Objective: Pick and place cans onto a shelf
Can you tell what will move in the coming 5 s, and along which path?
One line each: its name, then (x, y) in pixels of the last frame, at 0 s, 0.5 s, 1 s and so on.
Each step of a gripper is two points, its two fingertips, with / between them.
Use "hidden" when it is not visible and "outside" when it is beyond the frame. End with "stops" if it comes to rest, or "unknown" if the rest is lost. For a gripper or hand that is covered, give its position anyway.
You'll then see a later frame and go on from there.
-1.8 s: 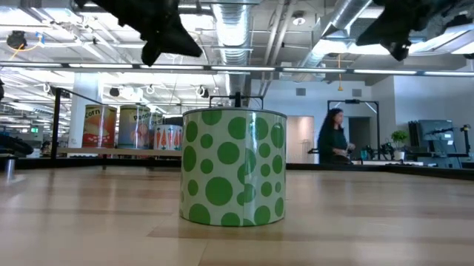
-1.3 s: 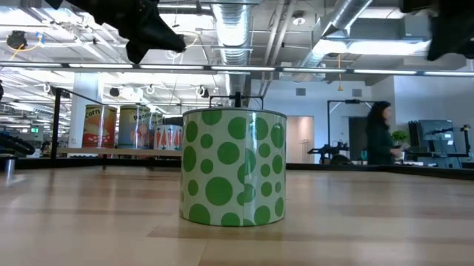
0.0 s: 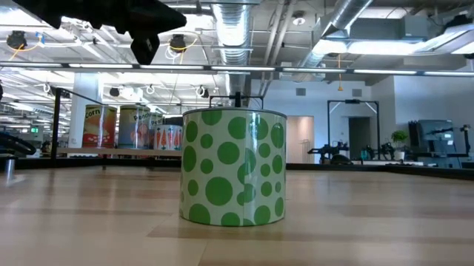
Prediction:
red and yellow corn can: hidden hidden hidden (367, 92) (233, 117) (221, 129) (218, 129) (218, 134) hidden hidden hidden
robot's left gripper: (185, 21)/(185, 21) (185, 22)/(185, 22) (184, 18)/(184, 18) (184, 14)/(184, 14) (179, 18)/(179, 18) (176, 17)/(176, 17) (175, 17)/(175, 17) (175, 20)/(175, 20) (173, 23)/(173, 23) (173, 26)/(173, 26) (191, 70)/(191, 69)
robot's right gripper: outside outside outside (374, 55)/(374, 55) (238, 94)/(238, 94) (226, 108)/(226, 108) (224, 107)/(224, 107) (223, 106)/(223, 106) (231, 80)/(231, 80) (253, 63)/(253, 63) (313, 73)/(313, 73)

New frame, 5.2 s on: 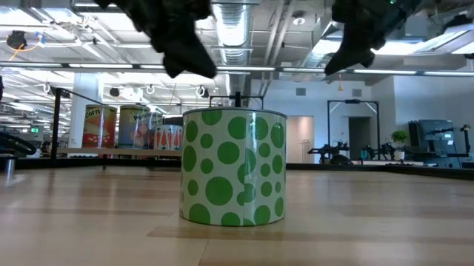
red and yellow corn can: hidden hidden hidden hidden hidden (187, 102) (152, 64) (107, 104) (89, 139) (94, 150) (117, 154)
red and yellow corn can: (99, 126) (99, 126) (99, 126) (99, 126) (99, 126) (99, 126) (99, 126) (75, 134) (89, 149) (290, 158) (461, 163)
robot's left gripper: (212, 76)/(213, 73) (216, 97)/(214, 94) (200, 107)/(193, 109) (196, 118)/(189, 120) (196, 118)/(196, 118) (205, 75)/(205, 75) (158, 37)/(158, 37) (127, 85)/(127, 85) (133, 89)/(133, 89) (149, 53)/(149, 53) (165, 36)/(165, 36)
robot's right gripper: (326, 73)/(326, 73) (343, 77)/(343, 77) (342, 75)/(342, 75) (340, 73)/(340, 74) (340, 73)/(340, 74) (340, 73)/(340, 74) (340, 73)/(340, 74) (339, 73)/(339, 74) (339, 73)/(339, 74) (340, 73)/(340, 73) outside

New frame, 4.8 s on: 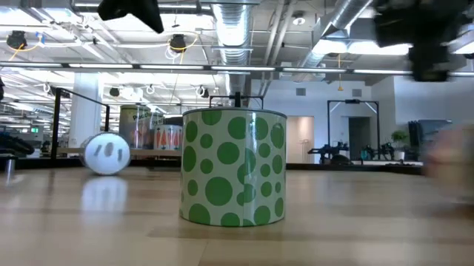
red and yellow corn can: (104, 154) (137, 155) (157, 155) (156, 155) (149, 155) (146, 155) (151, 150) (196, 151) (250, 155) (319, 158) (398, 160)
robot's left gripper: (161, 32)/(161, 32) (173, 46)/(173, 46) (175, 38)/(175, 38) (157, 84)/(165, 79) (131, 149)/(164, 140) (129, 153)/(163, 145) (135, 149)/(162, 144) (191, 85)/(205, 71) (200, 76)/(201, 76) (195, 104)/(206, 84) (195, 92)/(196, 89)
robot's right gripper: (413, 71)/(413, 77) outside outside (469, 60)/(466, 67) (416, 68)/(415, 71) (419, 73)/(417, 75) (417, 73)/(416, 74) (365, 10)/(363, 16) (346, 42)/(344, 52) (347, 82)/(345, 93) (367, 117)/(366, 128)

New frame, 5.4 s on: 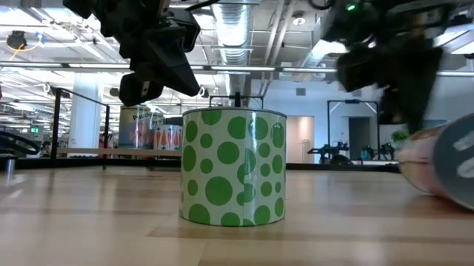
red and yellow corn can: (453, 161) hidden hidden hidden hidden hidden hidden (452, 139) (330, 46) (304, 30) (279, 15)
robot's left gripper: (194, 93)/(194, 93) (197, 95)/(197, 95) (195, 100)/(195, 100) (198, 111)/(198, 111) (200, 113)/(200, 113) (197, 109)/(197, 109) (197, 108)/(197, 108) (199, 77)/(199, 77) outside outside outside
robot's right gripper: (426, 111)/(420, 131) outside outside outside outside outside outside (442, 133)/outside (318, 29)/(320, 59) (277, 1)/(275, 29) outside/(271, 23)

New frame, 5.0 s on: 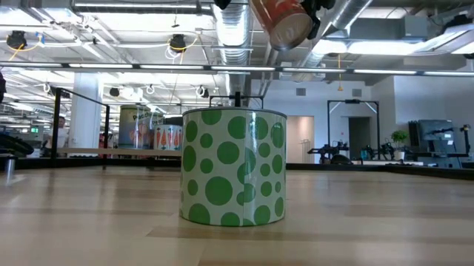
red and yellow corn can: (279, 15) (279, 11) (280, 6) (275, 9) (272, 8) (272, 8) (273, 8) (272, 7) (256, 4) (213, 27) (156, 56)
robot's left gripper: outside outside outside outside outside outside outside outside outside (207, 1)/(207, 1) (159, 36)/(159, 36)

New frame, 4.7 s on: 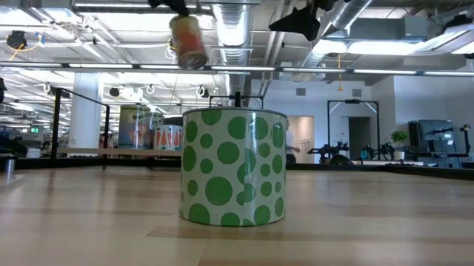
red and yellow corn can: (188, 43) (134, 65) (123, 93) (118, 104) (114, 115) (120, 124) (118, 124) (109, 131) stops
robot's left gripper: (188, 15)/(188, 15) (143, 45)/(143, 45) (133, 73)/(133, 73) (124, 91)/(124, 91) (125, 96)/(125, 96) (131, 104)/(131, 104) (130, 104)/(130, 104) (122, 113)/(122, 113) stops

